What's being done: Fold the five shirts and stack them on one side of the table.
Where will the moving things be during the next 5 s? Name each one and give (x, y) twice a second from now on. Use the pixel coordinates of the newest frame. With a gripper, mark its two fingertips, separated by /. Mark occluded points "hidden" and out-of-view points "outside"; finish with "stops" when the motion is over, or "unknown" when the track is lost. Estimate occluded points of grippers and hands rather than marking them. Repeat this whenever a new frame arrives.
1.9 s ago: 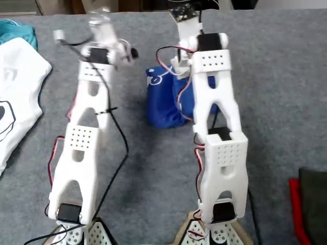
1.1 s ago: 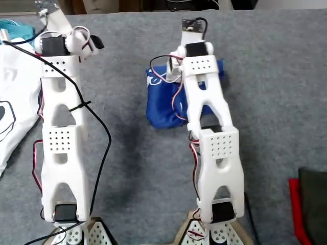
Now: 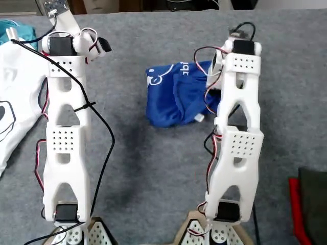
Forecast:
left gripper: (79, 64)/(111, 51) (79, 64)/(111, 51) (76, 66)/(108, 52) (73, 67)/(104, 52) (71, 68)/(101, 53) (71, 69)/(102, 54) (72, 70)/(103, 56) (70, 71)/(101, 57) (67, 72)/(97, 57) (64, 73)/(94, 57) (63, 73)/(93, 57)
right gripper: (224, 98)/(219, 96) (228, 109)/(224, 107) (205, 88)/(201, 87) (196, 86)/(192, 86) (187, 85)/(182, 84) (194, 84)/(189, 83) (200, 83)/(196, 82) (200, 85)/(195, 83) (195, 87)/(191, 86) (191, 90)/(186, 89) (192, 90)/(187, 89)

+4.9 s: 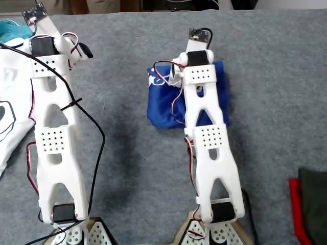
left gripper: (63, 73)/(93, 57) (63, 73)/(93, 57) (63, 73)/(93, 57) (63, 73)/(93, 57) (75, 73)/(104, 60) (113, 80)/(130, 74) (152, 88)/(156, 88) (147, 85)/(152, 85) (145, 75)/(154, 74) (138, 71)/(148, 71) (131, 69)/(140, 70)
right gripper: (190, 90)/(185, 89) (200, 88)/(196, 87) (212, 97)/(207, 95) (224, 112)/(219, 109) (226, 107)/(221, 105) (227, 98)/(223, 96) (229, 90)/(224, 88) (233, 80)/(227, 78) (239, 75)/(229, 71) (231, 84)/(222, 80) (220, 97)/(212, 94)

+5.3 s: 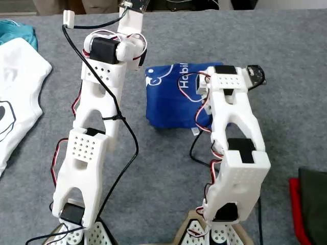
blue shirt: (186, 95) (186, 95) (186, 95) (197, 97) (208, 98) (232, 105) (268, 142) (304, 178) (325, 202) (324, 208) (324, 211)
left gripper: (127, 68)/(135, 69) (127, 68)/(135, 69) (127, 68)/(135, 69) (127, 68)/(135, 69) (127, 68)/(135, 69) (127, 68)/(135, 69) (125, 66)/(133, 67) (124, 64)/(132, 65) stops
right gripper: (213, 104)/(206, 102) (217, 105)/(211, 102) (214, 106)/(211, 103) (228, 105)/(225, 102) (242, 105)/(239, 102) (265, 105)/(262, 102) outside outside outside outside outside

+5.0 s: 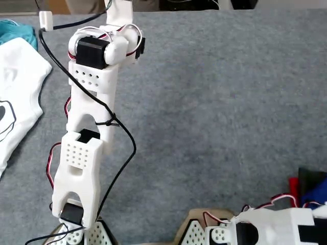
left gripper: (123, 63)/(131, 63) (172, 88)/(180, 90) (180, 93)/(188, 96) (177, 90)/(185, 92) (176, 89)/(184, 92) (168, 84)/(176, 87) (157, 81)/(166, 83) (152, 83)/(160, 84) (143, 80)/(152, 81) (135, 77)/(143, 78) (130, 77)/(139, 77)

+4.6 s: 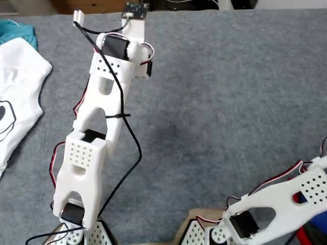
blue shirt: (324, 208) (324, 208) (324, 207) (324, 207) (323, 202) (322, 197) (320, 193) stops
left gripper: (134, 77)/(142, 78) (130, 77)/(138, 77) (126, 76)/(134, 77) (125, 76)/(133, 77) (125, 76)/(133, 77) (125, 76)/(133, 77) (125, 76)/(133, 77) (55, 68)/(66, 64) outside outside outside
right gripper: outside outside outside outside outside outside outside (293, 93)/(282, 90) (221, 98)/(211, 100) (150, 103)/(140, 110) (149, 106)/(140, 113)

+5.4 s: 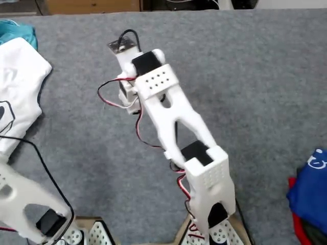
white shirt: (15, 99) (51, 98) (86, 98) (103, 106) (115, 116) (116, 117) (123, 116) (153, 104) (198, 110) (205, 114) (207, 115)
left gripper: outside outside (122, 108)/(127, 109) outside outside outside (15, 166)/(43, 144) (58, 137)/(90, 127) (88, 133)/(121, 128) (75, 135)/(107, 130) (55, 147)/(85, 135)
right gripper: (149, 105)/(138, 111) (201, 130)/(190, 132) (254, 156)/(241, 154) (219, 137)/(204, 138) (161, 107)/(146, 112) (111, 102)/(100, 108) (120, 102)/(116, 105) (179, 91)/(174, 91) (232, 106)/(226, 104) (216, 100)/(204, 98) (164, 98)/(153, 103)

